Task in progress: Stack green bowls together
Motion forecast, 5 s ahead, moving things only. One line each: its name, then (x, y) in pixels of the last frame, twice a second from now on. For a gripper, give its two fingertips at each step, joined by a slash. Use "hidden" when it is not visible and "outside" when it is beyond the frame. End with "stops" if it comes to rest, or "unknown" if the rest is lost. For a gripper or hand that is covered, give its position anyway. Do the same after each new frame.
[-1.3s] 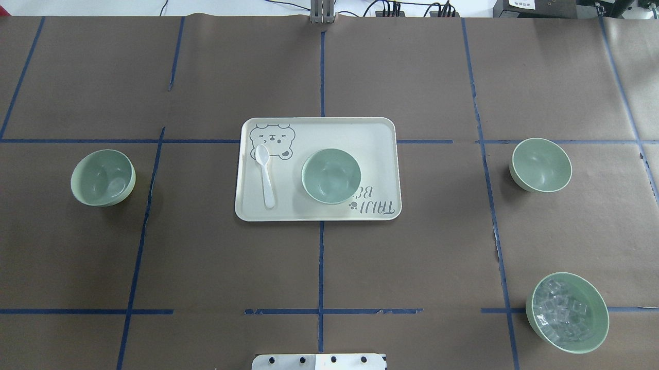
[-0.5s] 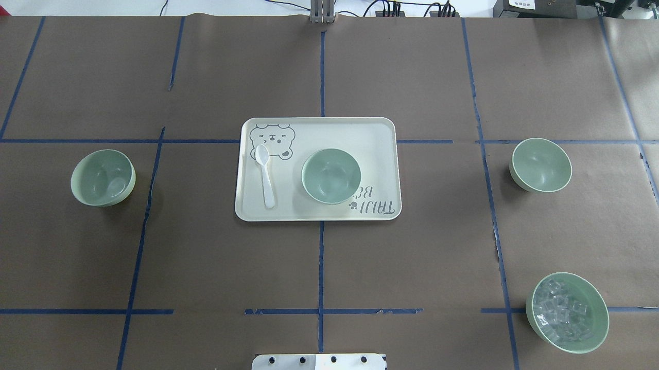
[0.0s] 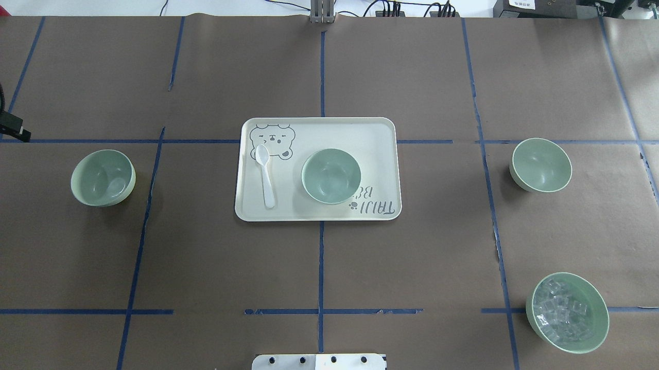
pale green bowl: (103, 178) (104, 178) (104, 178) (105, 177) (106, 168) (108, 158) (110, 148) (127, 131) (164, 121) (236, 127) (301, 143)
pale green bowl: (541, 165) (541, 165) (541, 165) (541, 165) (541, 165) (541, 165) (540, 165) (535, 165) (534, 162) (536, 145) (531, 126)
robot's left gripper: outside/(25, 138) (38, 165)/(74, 162) (62, 179)/(92, 177) (80, 181)/(85, 180) (81, 183)/(83, 182) (81, 167)/(82, 166) (83, 156)/(84, 156) (92, 148)/(94, 147) (140, 132)/(142, 131) (221, 144)/(223, 142) (277, 161)/(279, 160)
robot's right gripper: outside outside outside outside (632, 133)/outside (566, 153)/(600, 155) (550, 169)/(584, 170) (547, 168)/(562, 168) (550, 168)/(552, 168) (555, 144)/(556, 145) (548, 132)/(549, 133)

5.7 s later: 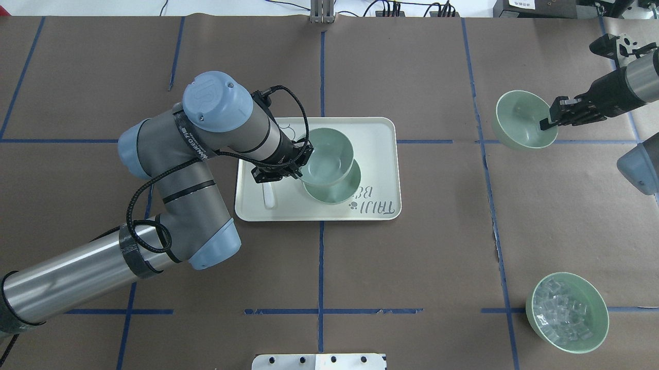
pale green bowl: (324, 157) (327, 164) (329, 170) stops
pale green bowl: (525, 119) (524, 118) (523, 117) (508, 117) (461, 120) (414, 123) (379, 132) (351, 145) (328, 157) (329, 163) (332, 170)
robot's left gripper: (297, 174)/(299, 173) (300, 176)/(302, 175) (304, 180)/(306, 179) (282, 184)/(312, 167) (244, 155)/(281, 139) (191, 129)/(232, 115) (148, 107)/(190, 96) (131, 102)/(174, 92) stops
robot's right gripper: (541, 127)/(542, 127) (539, 125)/(540, 125) (539, 125)/(540, 125) (536, 122)/(537, 122) (494, 111)/(495, 111) (416, 132)/(417, 133) (371, 152)/(372, 152) (355, 155)/(356, 156) (355, 161)/(357, 162) (355, 164)/(357, 165) (342, 161)/(368, 164)

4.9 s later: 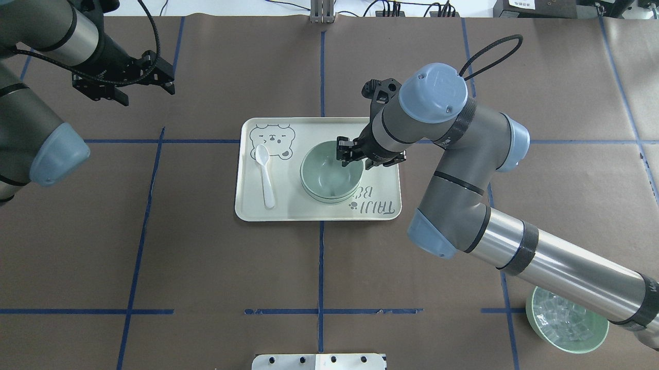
robot's left gripper: (129, 100)/(172, 91) (127, 99)/(170, 89) (62, 81)/(107, 76) outside outside outside outside outside outside stops
robot's right gripper: (346, 162)/(364, 165) (345, 157)/(384, 162) (411, 140)/(453, 140) (534, 130)/(573, 123) outside outside outside outside outside outside outside

